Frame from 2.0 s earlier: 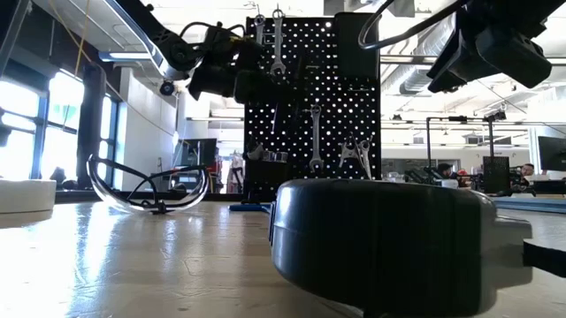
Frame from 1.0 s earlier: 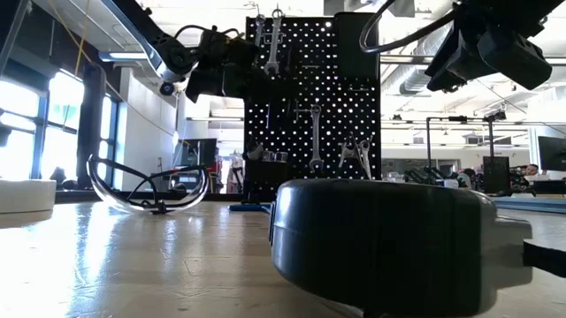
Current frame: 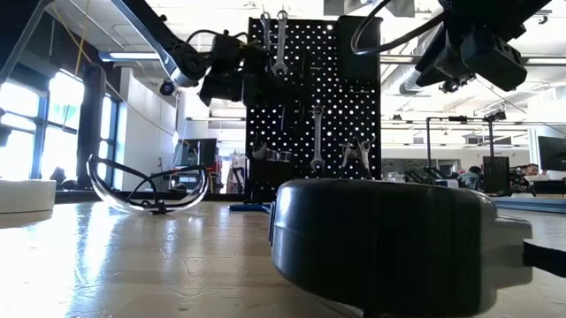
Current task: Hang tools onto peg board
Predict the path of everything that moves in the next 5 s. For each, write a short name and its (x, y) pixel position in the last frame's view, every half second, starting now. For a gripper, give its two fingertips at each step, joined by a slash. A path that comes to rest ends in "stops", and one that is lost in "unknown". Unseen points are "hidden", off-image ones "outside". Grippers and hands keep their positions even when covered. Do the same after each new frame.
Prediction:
black pliers: (296, 95) (298, 97) (299, 99) (296, 98) (293, 100) (293, 101) (293, 103) (288, 104) (275, 106) (261, 102) (255, 97)
left gripper: (304, 95)/(302, 90) (308, 101)/(306, 95) (310, 105)/(308, 99) (306, 104)/(304, 99) (302, 106)/(301, 101) (302, 108)/(301, 103) (302, 110)/(301, 105) (297, 111)/(295, 106) (283, 110)/(282, 105) (269, 104)/(268, 98) (262, 99)/(261, 93)
right gripper: (419, 85)/(416, 69) (419, 85)/(416, 69) (420, 86)/(416, 70) (421, 87)/(418, 71) (419, 85)/(416, 69) (418, 86)/(415, 69) (418, 86)/(414, 70) (418, 87)/(415, 70) (421, 88)/(417, 72) (416, 89)/(413, 73) (400, 85)/(400, 69)

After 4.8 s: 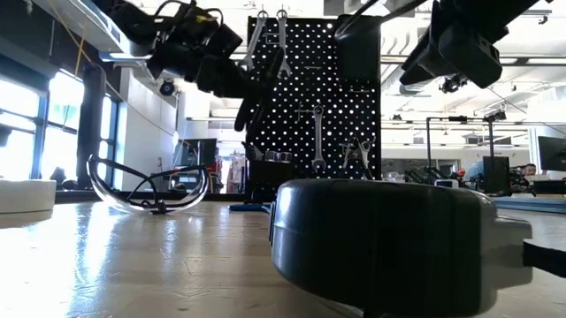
black pliers: (260, 93) (249, 103) (253, 59) (257, 27) (260, 22) (263, 25) stops
left gripper: (266, 95)/(265, 89) (255, 105)/(255, 100) (261, 55)/(261, 50) (267, 21)/(266, 16) (271, 18)/(270, 13) (275, 26)/(274, 21) (276, 33)/(274, 24) (257, 27)/(257, 16) (232, 45)/(229, 32) (195, 77)/(205, 84) (151, 72)/(179, 105)
right gripper: (402, 84)/(402, 68) (396, 87)/(397, 72) (383, 94)/(385, 80) (374, 98)/(377, 86) (372, 98)/(376, 86) (372, 98)/(376, 86) (372, 98)/(376, 86) (375, 99)/(377, 87) (372, 113)/(370, 104) (355, 137)/(346, 127) (331, 132)/(333, 111)

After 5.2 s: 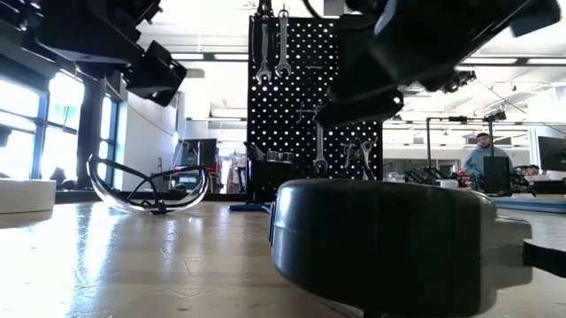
black and grey tape measure: (398, 247) (398, 247) (397, 247) (396, 247) (383, 244) (367, 240) (388, 241) (447, 247) (439, 240) (424, 232) (409, 227)
left gripper: (133, 60)/(168, 103) (123, 100)/(172, 141) (130, 127)/(191, 162) (148, 145)/(220, 171) (165, 150)/(236, 174) (181, 151)/(248, 176) (211, 178)/(275, 201) (262, 237)/(317, 250) (298, 235)/(331, 232) (314, 220)/(330, 220) (300, 226)/(325, 234)
right gripper: (320, 122)/(331, 94) (423, 104)/(370, 70) (482, 159)/(413, 100) (511, 262)/(459, 168) (485, 202)/(441, 157) (444, 100)/(406, 126) (426, 81)/(381, 127) (433, 112)/(377, 138) (463, 136)/(383, 143) (509, 247)/(402, 190) (493, 211)/(411, 165)

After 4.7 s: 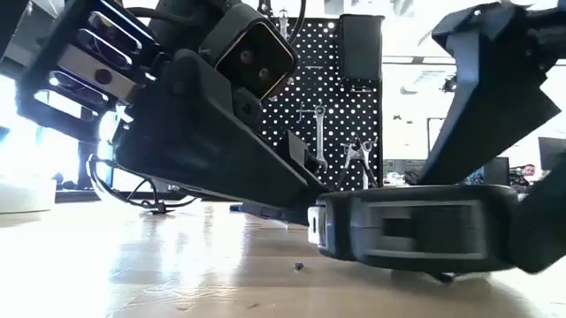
black and grey tape measure: (417, 230) (404, 225) (394, 222) (399, 221) (404, 220) (407, 220) (416, 220) (435, 219) (411, 190) (333, 118) (310, 124)
left gripper: (317, 216)/(325, 221) (289, 234)/(324, 242) (256, 244)/(312, 255) (198, 222)/(251, 229) (140, 200)/(190, 203) (89, 206)/(138, 204) (67, 220)/(117, 218) (74, 194)/(123, 195) (93, 191)/(133, 192) (126, 201)/(152, 201) (149, 197)/(155, 194)
right gripper: (524, 265)/(417, 196) (473, 175)/(407, 144) (424, 106)/(391, 104) (380, 124)/(354, 114) (335, 141)/(317, 123) (316, 177)/(307, 160) (330, 227)/(328, 219) (334, 245)/(336, 237) (329, 196)/(329, 190) (310, 81)/(306, 76) (310, 97)/(305, 92)

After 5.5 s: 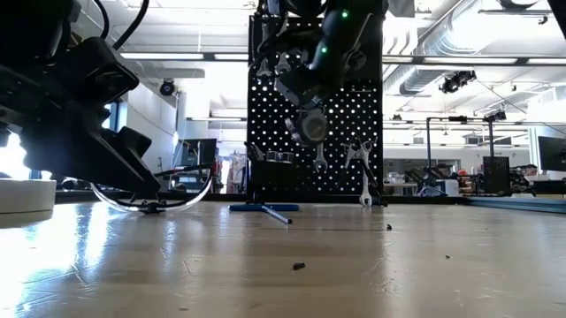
black and grey tape measure: (309, 126) (343, 97) (355, 91) (318, 111) (316, 132) (320, 133) (319, 134) (318, 136) (318, 139) (320, 145) (319, 147)
left gripper: (154, 198)/(159, 193) (155, 197)/(160, 192) (157, 194)/(163, 189) (162, 188)/(167, 184) (162, 189)/(167, 185) (171, 190)/(176, 185) (170, 192)/(175, 187) stops
right gripper: (296, 104)/(290, 99) (329, 79)/(324, 74) (343, 72)/(338, 67) (319, 90)/(314, 85) (317, 111)/(311, 106) (318, 115)/(313, 110) (314, 119)/(308, 115) (309, 124)/(304, 119) (306, 129)/(301, 124) (309, 134)/(303, 131) (312, 130)/(302, 127)

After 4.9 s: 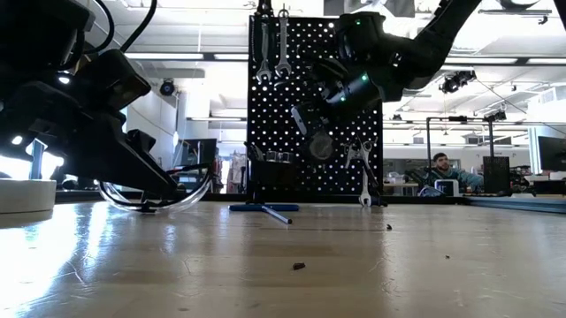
black and grey tape measure: (319, 146) (318, 152) (316, 158) (316, 162) (316, 163) hidden hidden (316, 163) hidden hidden hidden
blue T-handle hex key: (269, 211) (269, 211) (269, 211) (269, 211) (269, 211) (279, 212) (302, 209) (319, 199) (323, 191) (320, 187) (317, 182)
left gripper: (172, 195)/(177, 190) (171, 196)/(176, 190) (170, 196)/(175, 191) (168, 195)/(173, 190) (166, 192)/(172, 187) (165, 188)/(171, 182) (172, 195)/(178, 189) (196, 215)/(202, 207) (223, 219)/(230, 211) (253, 214)/(260, 205) (283, 208)/(290, 200)
right gripper: (311, 133)/(302, 131) (315, 115)/(302, 113) (319, 97)/(301, 95) (311, 118)/(289, 115) (292, 171)/(271, 168) (280, 210)/(267, 210) (291, 211)/(282, 208) (302, 204)/(294, 199) (304, 200)/(296, 194) (300, 197)/(292, 191) (296, 194)/(288, 188)

